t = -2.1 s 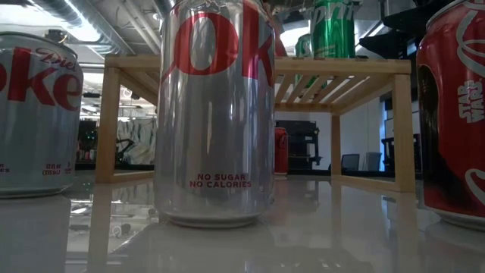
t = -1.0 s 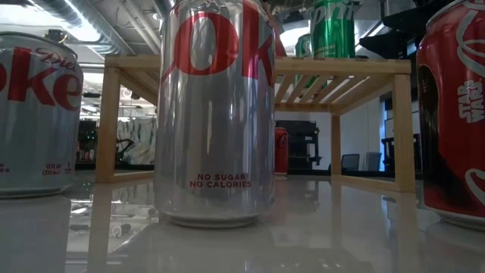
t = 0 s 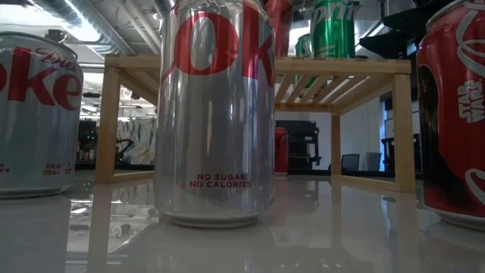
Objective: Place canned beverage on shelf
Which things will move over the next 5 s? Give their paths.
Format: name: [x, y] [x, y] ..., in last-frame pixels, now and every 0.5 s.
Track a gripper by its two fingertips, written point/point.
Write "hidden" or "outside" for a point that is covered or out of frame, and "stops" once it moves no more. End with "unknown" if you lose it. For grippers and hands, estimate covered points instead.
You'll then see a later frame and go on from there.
left gripper: [267, 36]/[250, 41] [266, 36]/[250, 40] [266, 35]/[250, 40] [265, 35]/[250, 39] [265, 35]/[250, 39] [267, 37]/[250, 41] [278, 46]/[252, 46] [287, 46]/[257, 48] stops

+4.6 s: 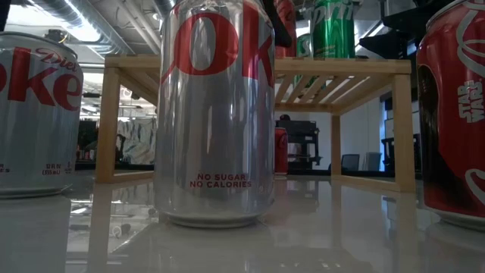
left gripper: [289, 46]/[258, 49] [288, 47]/[257, 49] [287, 49]/[256, 50] [286, 45]/[254, 48] [271, 26]/[232, 36] [240, 19]/[203, 29] [203, 17]/[176, 22] [173, 14]/[158, 24] [176, 17]/[162, 30] stops
right gripper: [359, 41]/[382, 20] [359, 41]/[382, 20] [359, 41]/[382, 20] [359, 41]/[382, 20] [359, 41]/[382, 20] [359, 41]/[381, 20] [356, 36]/[370, 17] [338, 34]/[349, 19] [322, 57]/[337, 47] [299, 83]/[318, 80] [284, 95]/[305, 93]

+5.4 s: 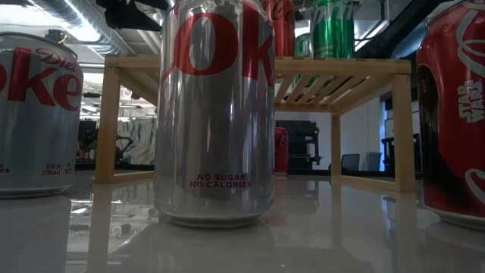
red Star Wars Coca-Cola can: [471, 111] [473, 111] [474, 111] [473, 111] [473, 111] [473, 111] [473, 111] [467, 112] [458, 112] [453, 113] [452, 113]
right gripper: [274, 102]/[296, 100] [267, 110]/[286, 108] [261, 116]/[278, 114] [257, 120]/[274, 118] [254, 126]/[271, 125] [253, 129]/[271, 127] [253, 133]/[271, 131] [254, 140]/[272, 139] [257, 146]/[275, 145] [259, 149]/[277, 147] [260, 149]/[276, 147]

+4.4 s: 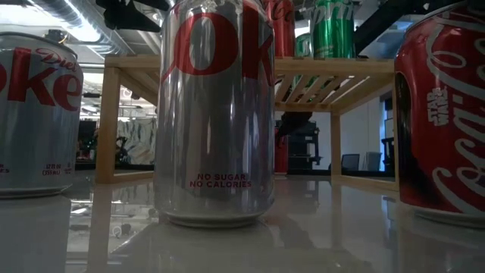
red Coca-Cola can: [275, 153] [275, 153] [275, 153] [275, 146] [274, 135] [274, 116] [272, 95] [266, 68] hidden hidden hidden
left gripper: [176, 17]/[161, 31] [176, 17]/[161, 31] [176, 17]/[161, 31] [176, 17]/[161, 31] [176, 17]/[161, 32] [174, 19]/[158, 33] [170, 22]/[154, 35] [167, 29]/[153, 42] [174, 36]/[161, 51] [196, 49]/[178, 61] [205, 52]/[186, 63]
right gripper: [259, 149]/[277, 147] [260, 149]/[276, 147] [260, 149]/[276, 147] [260, 143]/[275, 141] [259, 133]/[273, 131] [258, 115]/[273, 113] [256, 93]/[272, 92] [250, 67]/[268, 66] [236, 52]/[259, 50] [231, 46]/[254, 46] [231, 47]/[254, 47]

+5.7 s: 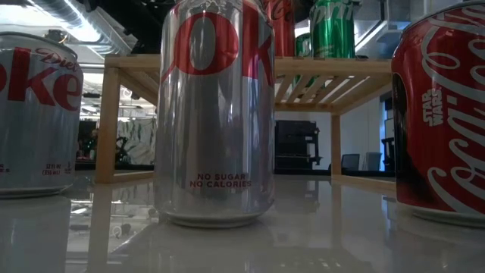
left gripper: [212, 53]/[193, 64] [216, 53]/[197, 64] [216, 53]/[197, 64] [216, 53]/[197, 64] [216, 53]/[197, 64] [216, 53]/[197, 64] [216, 53]/[197, 64] [216, 53]/[197, 64] [216, 52]/[197, 63] [216, 44]/[197, 56] [216, 34]/[197, 45]
right gripper: [233, 49]/[256, 49] [239, 52]/[261, 52] [244, 53]/[267, 53] [247, 54]/[271, 54] [250, 56]/[276, 56] stops

